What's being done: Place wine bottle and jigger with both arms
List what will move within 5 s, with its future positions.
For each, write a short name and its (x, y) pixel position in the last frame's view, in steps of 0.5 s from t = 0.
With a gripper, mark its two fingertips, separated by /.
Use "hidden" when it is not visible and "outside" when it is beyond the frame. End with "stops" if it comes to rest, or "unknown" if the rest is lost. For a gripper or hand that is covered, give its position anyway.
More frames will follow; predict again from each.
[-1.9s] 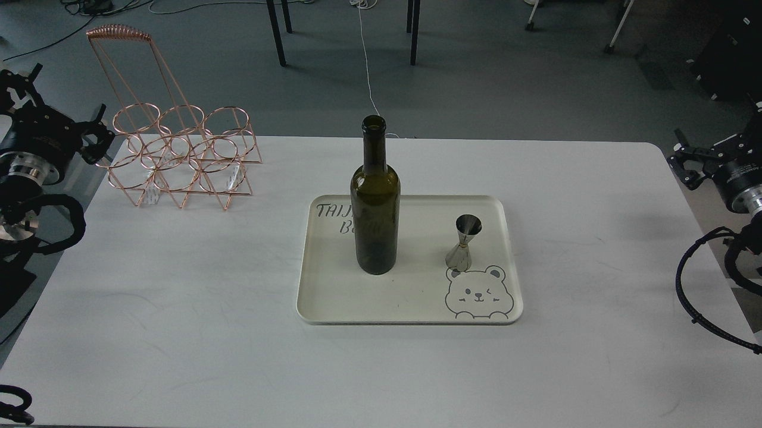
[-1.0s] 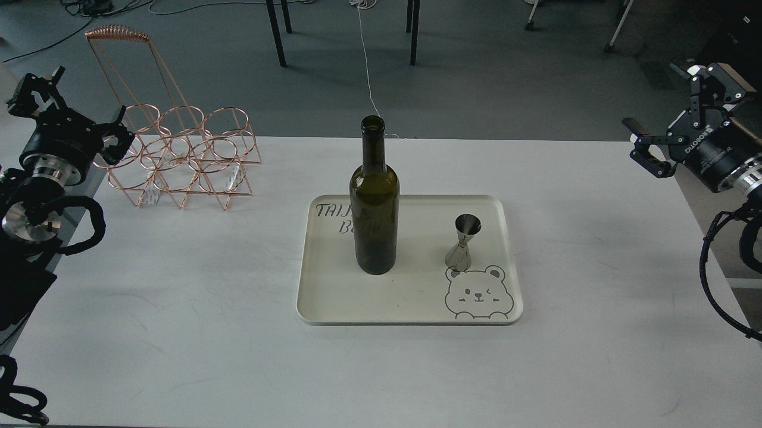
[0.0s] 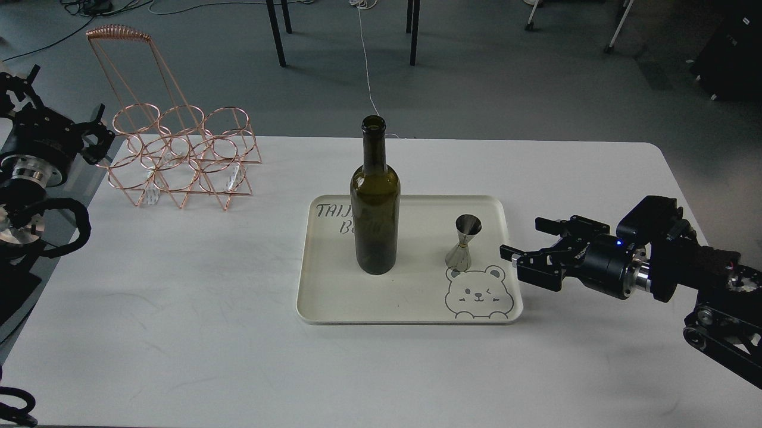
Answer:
steel jigger: (463, 243) (463, 243) (463, 243) (463, 243) (461, 245) (461, 238) (525, 182) (609, 200) (629, 223) (623, 233) (615, 240)
robot's right gripper: (502, 250)/(535, 226) (464, 252)/(494, 226) (453, 257)/(474, 238) (453, 252)/(470, 236) (448, 244)/(455, 237) (453, 240)/(453, 240) (506, 177)/(506, 176) (605, 193)/(606, 192) (617, 221)/(626, 219) (611, 228)/(623, 226) (600, 232)/(624, 228)

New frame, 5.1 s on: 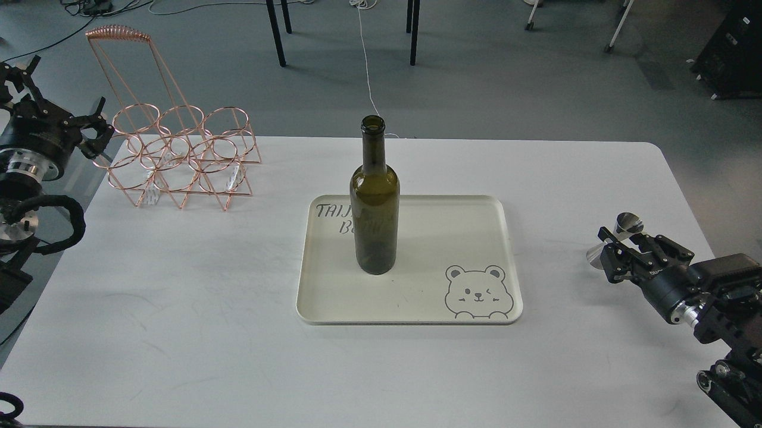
dark green wine bottle: (375, 204) (375, 204) (375, 204) (375, 204) (375, 204) (375, 204) (375, 204) (375, 203) (375, 192) (290, 120) (197, 66)
robot's left gripper: (34, 62)/(96, 96) (4, 51)/(70, 88) (32, 25)/(85, 79) (144, 36)/(153, 91) (324, 178)/(294, 165) (364, 179)/(330, 154) (397, 164)/(362, 142) (391, 150)/(376, 139) (388, 135)/(381, 130) (284, 33)/(277, 28) outside
robot's right gripper: (592, 237)/(631, 230) (627, 251)/(674, 238) (691, 135)/(733, 143) (717, 22)/(724, 64) (728, 12)/(715, 63) (727, 15)/(712, 66) (728, 18)/(712, 69) (731, 17)/(711, 70) (731, 18)/(711, 70) (734, 16)/(714, 68) (728, 20)/(708, 71)

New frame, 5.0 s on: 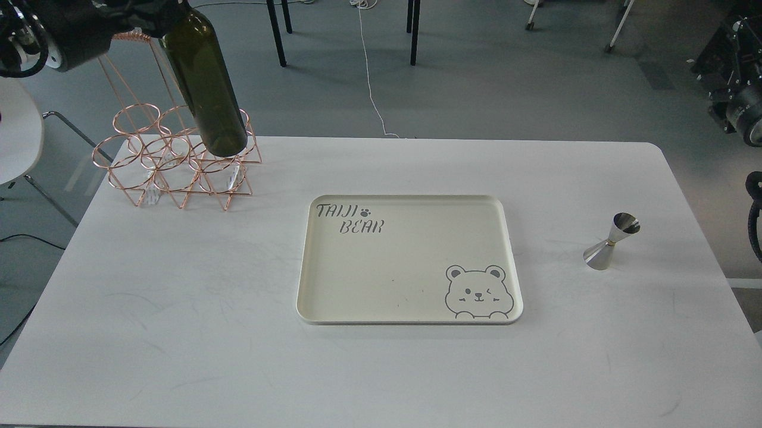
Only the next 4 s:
dark green wine bottle: (198, 65) (185, 81) (201, 111) (205, 131) stops
robot's left gripper: outside outside (200, 38)/(187, 34) (213, 63)/(186, 56) (207, 41)/(165, 39) outside outside outside/(37, 79) (18, 98)/(82, 129)
robot's right gripper: (728, 20)/(708, 71) (716, 25)/(697, 77) (718, 24)/(700, 75) (717, 24)/(698, 75) (720, 22)/(701, 74) (723, 22)/(704, 74) (759, 23)/(723, 77) outside/(747, 92) outside/(706, 120)

